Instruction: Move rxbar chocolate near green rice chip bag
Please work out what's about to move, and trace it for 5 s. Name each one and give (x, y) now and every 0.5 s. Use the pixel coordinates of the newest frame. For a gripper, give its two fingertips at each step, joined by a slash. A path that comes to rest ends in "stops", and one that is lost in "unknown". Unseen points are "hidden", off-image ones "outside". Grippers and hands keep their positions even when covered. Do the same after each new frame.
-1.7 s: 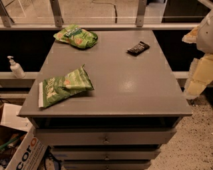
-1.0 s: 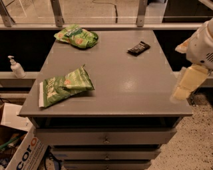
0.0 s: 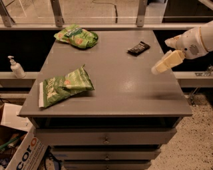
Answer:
white gripper with yellow fingers: (153, 71)/(165, 42) (150, 70)/(163, 42) (146, 69)/(161, 43) (140, 68)/(156, 42) (132, 63)/(150, 39) (126, 57)/(146, 36) (125, 54)/(147, 38) (127, 52)/(148, 41) (130, 54)/(149, 43) (133, 55)/(151, 44) (135, 54)/(150, 44)

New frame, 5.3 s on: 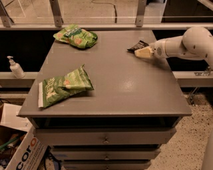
black rxbar chocolate bar: (138, 47) (140, 44) stops
white gripper with yellow fingers: (135, 53)/(148, 44) (140, 51)/(146, 45) (141, 50)/(146, 46) (142, 50)/(145, 46) (142, 50)/(145, 46) (141, 50)/(144, 47) stops

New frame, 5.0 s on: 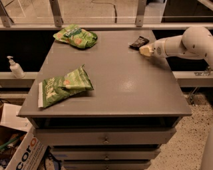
white gripper with yellow fingers: (140, 50)/(143, 47) (137, 52)/(142, 47) (132, 56)/(147, 46) (130, 57)/(151, 43) (128, 54)/(150, 40) (127, 52)/(150, 35) (128, 48)/(151, 30) (129, 47)/(152, 30) (129, 47)/(151, 35) (133, 46)/(147, 38) (137, 45)/(143, 40)

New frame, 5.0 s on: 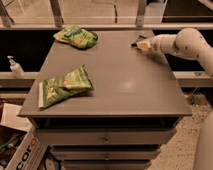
black rxbar chocolate bar: (140, 42) (140, 42) (140, 42) (132, 42) (121, 46) (110, 50) (102, 51) (102, 51) (102, 51) (102, 50) (100, 48)
white gripper with yellow fingers: (137, 45)/(143, 40) (138, 44)/(142, 40) (138, 42)/(140, 39) (130, 42)/(132, 39) (119, 46)/(121, 43) (107, 51)/(109, 47) (99, 53)/(101, 48) (99, 53)/(101, 48) (99, 53)/(101, 48) (99, 51)/(101, 47) (97, 48)/(99, 45)

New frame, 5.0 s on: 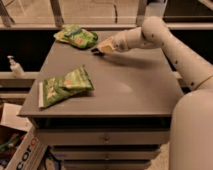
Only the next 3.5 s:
black rxbar chocolate bar: (100, 48) (97, 46) (94, 44) (94, 44) (93, 44) (94, 47) (95, 47) (97, 47)
white gripper with yellow fingers: (97, 48)/(99, 45) (94, 46)/(96, 42) (91, 44)/(93, 40) (91, 43)/(93, 39) (90, 44)/(93, 39) (90, 50)/(96, 37) (100, 53)/(111, 29) (109, 51)/(121, 27)

